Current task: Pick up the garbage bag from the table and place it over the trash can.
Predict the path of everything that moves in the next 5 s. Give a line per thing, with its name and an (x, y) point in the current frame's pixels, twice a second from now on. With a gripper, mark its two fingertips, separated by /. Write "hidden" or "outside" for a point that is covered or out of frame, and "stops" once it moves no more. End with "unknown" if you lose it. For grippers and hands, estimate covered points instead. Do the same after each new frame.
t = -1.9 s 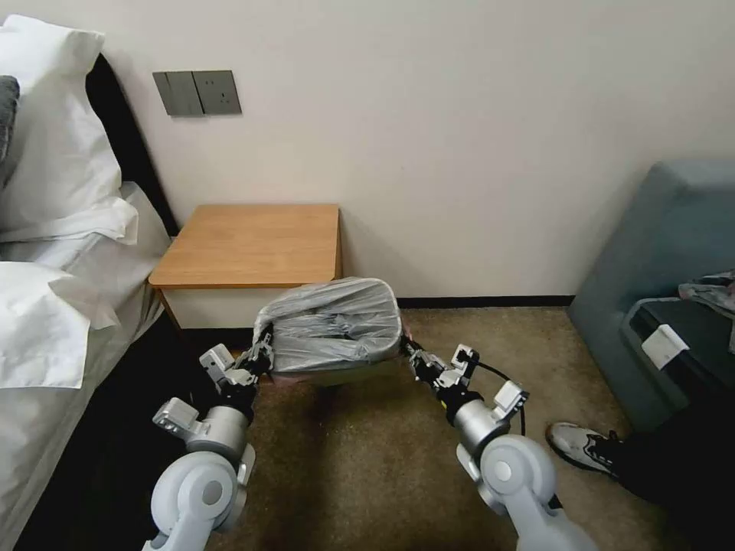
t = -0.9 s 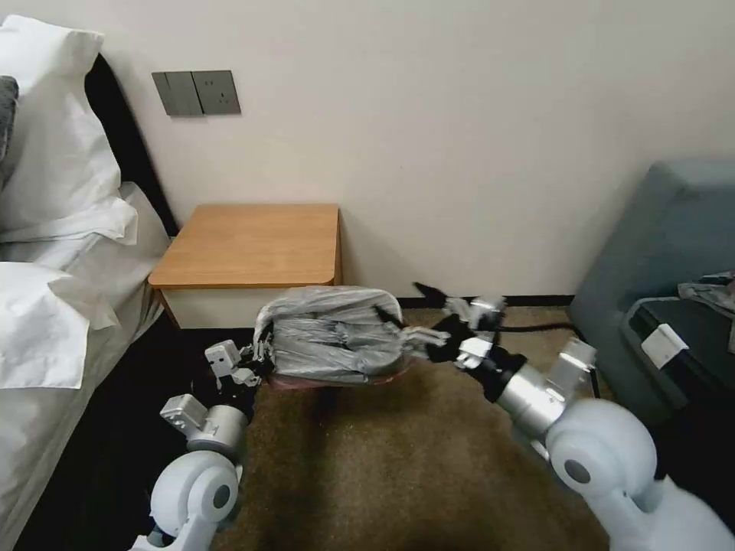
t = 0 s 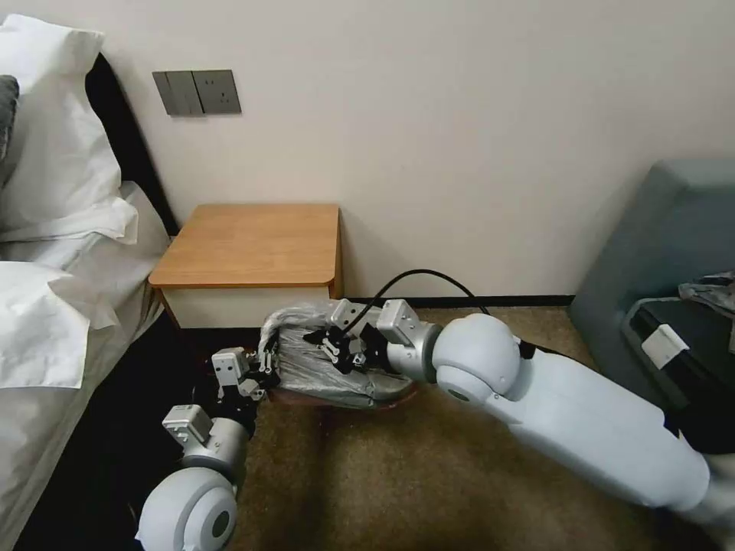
gray plastic garbage bag: (336, 352) (336, 349) (340, 350) (343, 352) (346, 352) stops
light green trash can: (334, 355) (334, 351) (338, 352) (341, 353) (343, 353) stops
robot's left gripper: (273, 328)/(276, 328) (272, 324)/(275, 324) (276, 317)/(279, 317) (280, 317)/(283, 317) (281, 313)/(285, 313) (283, 309)/(287, 309) (287, 308)/(291, 309) stops
robot's right gripper: (306, 340)/(306, 340) (307, 343)/(307, 343) (312, 344)/(312, 344) (316, 344)/(316, 344) (318, 343)/(318, 343) (322, 342)/(322, 342) (326, 344)/(326, 344) (331, 344)/(330, 344) stops

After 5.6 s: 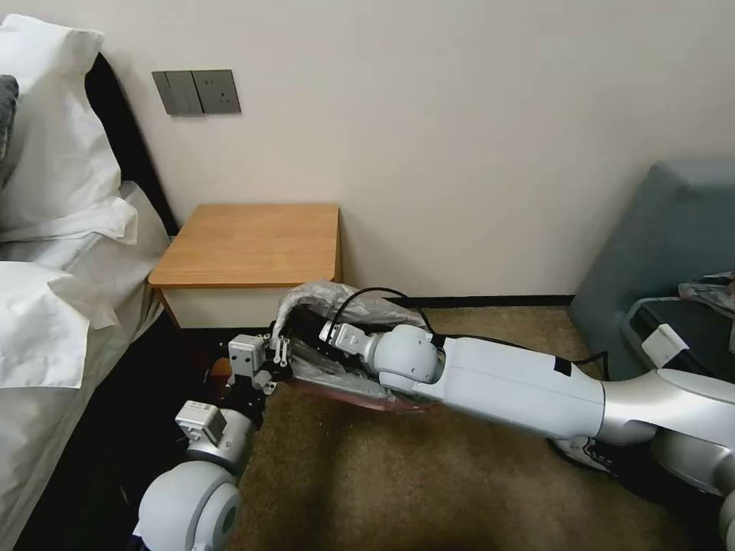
gray plastic garbage bag: (350, 349) (347, 351) (344, 354) (347, 368) (355, 389) (363, 411) (374, 420) (371, 421) (364, 421) stops
light green trash can: (348, 350) (345, 352) (341, 355) (344, 370) (351, 394) (357, 418) (369, 428) (366, 430) (358, 433) stops
robot's left gripper: (288, 309)/(292, 309) (287, 309)/(290, 309) (281, 320)/(284, 321) (279, 339)/(282, 339) (280, 358)/(283, 357) (293, 393)/(296, 392) (309, 406)/(312, 405) (305, 403)/(314, 401) (285, 407)/(323, 400) (247, 388)/(298, 382) (224, 365)/(283, 366)
robot's right gripper: (331, 344)/(331, 344) (328, 342)/(328, 342) (323, 349)/(322, 349) (320, 349)/(319, 349) (389, 307)/(366, 323) (458, 282)/(409, 305) (481, 295)/(429, 315) (482, 301)/(430, 322) (486, 304)/(433, 324) (490, 320)/(436, 335) (526, 345)/(466, 354)

